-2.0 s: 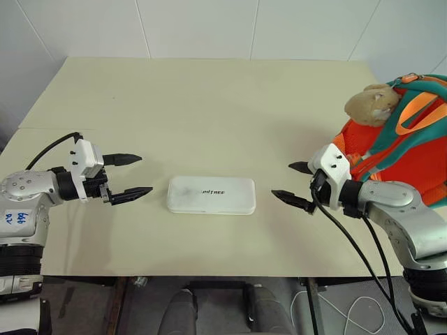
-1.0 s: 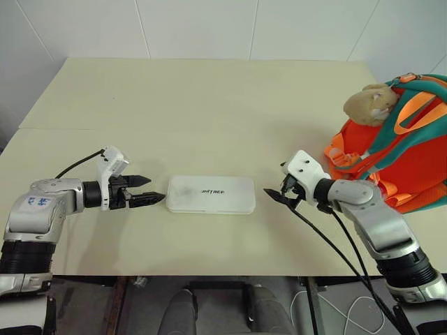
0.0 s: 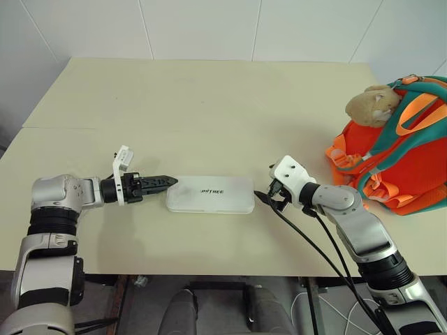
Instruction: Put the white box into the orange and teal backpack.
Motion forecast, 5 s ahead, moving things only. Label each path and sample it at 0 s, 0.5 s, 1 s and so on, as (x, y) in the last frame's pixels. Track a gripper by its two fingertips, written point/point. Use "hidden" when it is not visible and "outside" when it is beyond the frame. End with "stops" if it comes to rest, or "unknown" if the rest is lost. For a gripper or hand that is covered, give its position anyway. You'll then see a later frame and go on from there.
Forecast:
white plastic box: (211, 195) (210, 199) (208, 202) (202, 204) (207, 203) (210, 202) (213, 201) (215, 200) (219, 184) (223, 149) (218, 150)
orange and teal backpack: (404, 144) (405, 146) (402, 145) (395, 141) (403, 146) stops
beige plush zipper charm: (372, 105) (373, 107) (370, 107) (360, 104) (371, 107) (374, 109) (376, 109) (378, 110) (378, 110) (376, 108) (376, 106)
left gripper: (171, 184)/(178, 181) (180, 188)/(189, 183) (178, 192)/(185, 188) (159, 202)/(162, 198) (168, 207)/(172, 202) (178, 204)/(184, 198) (185, 203)/(190, 198) (191, 203)/(194, 199) (196, 186)/(199, 183) (201, 153)/(204, 149) (197, 154)/(199, 150)
right gripper: (269, 167)/(253, 191) (268, 167)/(252, 191) (267, 167)/(251, 191) (267, 167)/(250, 191) (265, 166)/(249, 190) (265, 166)/(251, 191) (282, 162)/(264, 184) (304, 157)/(280, 176) (356, 161)/(326, 175) (425, 169)/(384, 175) (404, 141)/(375, 141)

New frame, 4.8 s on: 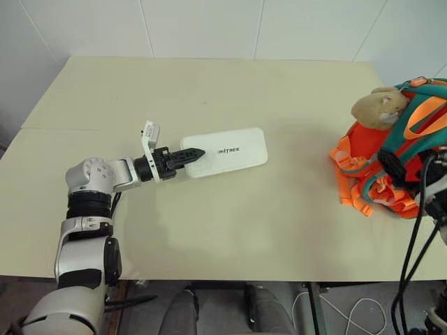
white plastic box: (224, 153) (207, 147) (184, 130) (170, 121) (165, 113) (160, 97) (150, 92) (158, 114) (181, 136) (225, 143) hidden
orange and teal backpack: (408, 148) (401, 144) (349, 136) (299, 140) (281, 153) (285, 159) (286, 159) (286, 158) (286, 157) stops
beige plush zipper charm: (379, 109) (371, 100) (301, 96) (241, 115) (223, 150) (234, 169) (238, 172) (237, 174) (234, 175) (231, 169) (229, 164)
left gripper: (203, 156)/(205, 151) (188, 151)/(190, 147) (168, 135)/(170, 131) (155, 126)/(156, 122) (148, 119)/(149, 115) (133, 107)/(135, 105) (115, 107)/(119, 107) (120, 123)/(126, 128) (145, 131)/(151, 143) (197, 128)/(199, 147) (241, 129)/(242, 147)
right gripper: (418, 152)/(379, 151) (383, 124)/(369, 125) (306, 107)/(299, 107) (253, 124)/(249, 126) (250, 168)/(246, 170) (265, 186)/(262, 188) (270, 186)/(267, 187) (268, 185)/(264, 186) (265, 184)/(261, 186) (263, 182)/(259, 184) (262, 180)/(258, 181)

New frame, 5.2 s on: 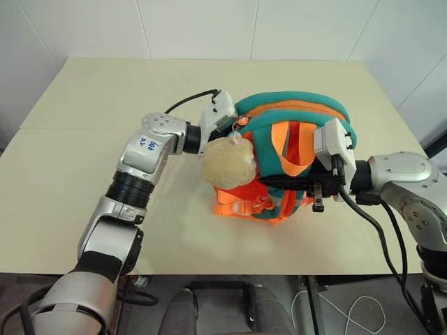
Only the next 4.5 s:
orange and teal backpack: (284, 154) (281, 154) (279, 155) (278, 157) (277, 157) stops
beige plush zipper charm: (228, 162) (223, 162) (225, 166) (222, 167) (205, 156) (188, 146) (185, 151) (187, 163) (190, 176) (190, 178)
left gripper: (250, 126)/(251, 145) (180, 119)/(189, 154) (213, 134)/(221, 170) (221, 139)/(228, 164) (204, 124)/(210, 140) (187, 110)/(192, 116) (181, 118)/(185, 123) (183, 138)/(187, 142) (185, 157)/(188, 161) (168, 147)/(176, 163)
right gripper: (261, 179)/(258, 180) (257, 181)/(253, 183) (257, 182)/(253, 183) (256, 183)/(253, 184) (257, 184)/(253, 185) (257, 185)/(253, 186) (257, 185)/(253, 186) (257, 185)/(253, 187) (256, 186)/(253, 187) (302, 179)/(289, 205)

